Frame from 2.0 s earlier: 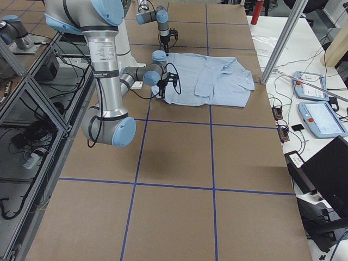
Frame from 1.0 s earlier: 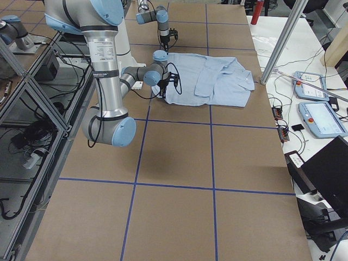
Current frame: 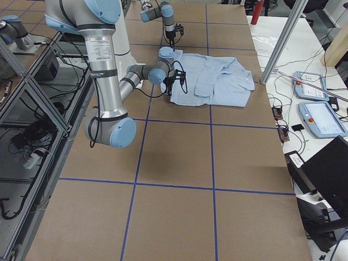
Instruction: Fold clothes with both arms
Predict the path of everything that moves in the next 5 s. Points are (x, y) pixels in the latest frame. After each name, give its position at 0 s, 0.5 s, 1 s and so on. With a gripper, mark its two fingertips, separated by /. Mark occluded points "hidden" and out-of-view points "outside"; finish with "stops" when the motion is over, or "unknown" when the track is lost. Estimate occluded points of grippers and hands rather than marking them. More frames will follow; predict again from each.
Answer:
light blue shirt: (206, 79) (207, 79) (209, 79) (212, 79) (214, 78) (219, 78) (221, 78) (223, 78) (225, 78) stops
robot's left gripper: (173, 52)/(173, 52) (173, 50)/(173, 50) (173, 49)/(173, 49) (178, 45)/(178, 45) (188, 42)/(188, 42) (207, 41)/(207, 41) (219, 41)/(219, 41) (228, 43)/(228, 43) (231, 46)/(231, 46) stops
robot's right gripper: (170, 95)/(170, 95) (174, 95)/(174, 95) (178, 94)/(178, 94) (182, 92)/(182, 92) (190, 85)/(190, 85) (204, 83)/(204, 83) (219, 84)/(219, 84) (229, 87)/(229, 87) (234, 87)/(234, 87) (237, 91)/(237, 91) (237, 90)/(237, 90)

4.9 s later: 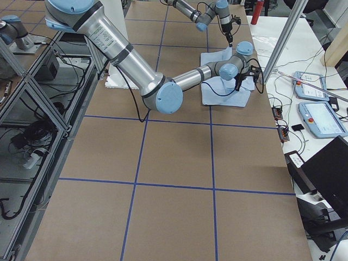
light blue shirt: (226, 79) (226, 80) (226, 80) (226, 80) (226, 80) (226, 80) (225, 82) (222, 85) (213, 89) (198, 95) (190, 97)
robot's left gripper: (230, 47)/(231, 47) (229, 46)/(230, 48) (227, 42)/(229, 45) stops
robot's right gripper: (237, 91)/(237, 91) (237, 86)/(235, 92) (228, 87)/(226, 98) (211, 96)/(209, 107) (208, 98)/(206, 107) (206, 101)/(205, 106) (206, 102)/(205, 104) (202, 102)/(202, 102) (187, 105)/(187, 105) (163, 100)/(163, 101) (140, 92)/(140, 92)

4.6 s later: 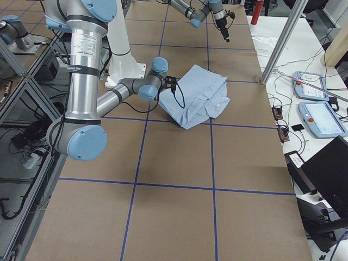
light blue shirt: (195, 97) (188, 97) (182, 98) (176, 99) (175, 99) (175, 99) (175, 99) (175, 99) (176, 99) (184, 93) (196, 86)
robot's left gripper: (225, 40)/(228, 43) (225, 40)/(228, 43) (223, 43)/(224, 45) (205, 51)/(207, 53) (193, 60)/(195, 63) (188, 66)/(190, 71) (188, 68)/(190, 72) (188, 69)/(189, 72) (189, 70)/(189, 71) (201, 64)/(201, 64) (225, 63)/(225, 63)
robot's right gripper: (157, 98)/(157, 98) (137, 92)/(137, 92) (139, 89)/(140, 95) (162, 84)/(163, 97) (174, 85)/(174, 98) (176, 83)/(176, 96) (177, 82)/(177, 95) (177, 82)/(177, 95) stops

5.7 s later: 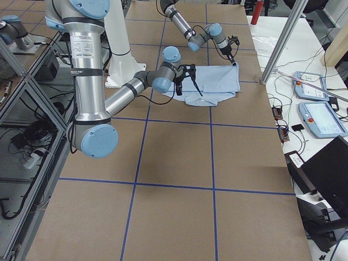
robot's left gripper: (234, 65)/(234, 66) (234, 59)/(236, 62) (219, 47)/(220, 52) (207, 36)/(208, 40) (206, 37)/(207, 41) (206, 37)/(207, 41) (206, 38)/(207, 42) (205, 39)/(206, 43) (204, 40)/(205, 44) (204, 41)/(204, 44) (191, 49)/(191, 53)
robot's right gripper: (180, 81)/(181, 94) (181, 82)/(181, 95) (179, 81)/(179, 92) (172, 77)/(174, 86) (170, 83)/(173, 89) (168, 84)/(171, 91) (168, 86)/(171, 93) (170, 91)/(173, 97) (167, 104)/(171, 110) (175, 93)/(179, 100) (181, 78)/(184, 88)

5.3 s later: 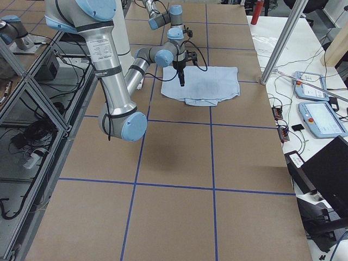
robot's left gripper: (179, 56)/(181, 60) (165, 64)/(168, 68) (164, 66)/(166, 70) (164, 66)/(167, 71) (165, 68)/(166, 71) (166, 68)/(167, 70) (168, 68)/(168, 69) stops
robot's right gripper: (181, 76)/(183, 86) (180, 76)/(182, 86) (180, 76)/(182, 86) (180, 76)/(182, 86) (180, 75)/(182, 85) (180, 75)/(182, 85) (180, 75)/(182, 85) (174, 75)/(173, 85) (169, 79)/(163, 87) (170, 84)/(163, 92) (170, 86)/(162, 93)

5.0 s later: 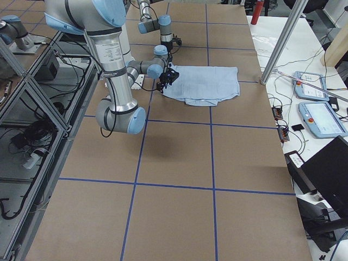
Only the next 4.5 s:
robot's right gripper: (170, 86)/(162, 93) (165, 87)/(158, 94) (164, 86)/(156, 93) (165, 86)/(158, 93) (166, 86)/(158, 94) (165, 87)/(158, 94) (165, 88)/(158, 94) (164, 90)/(159, 94) stops

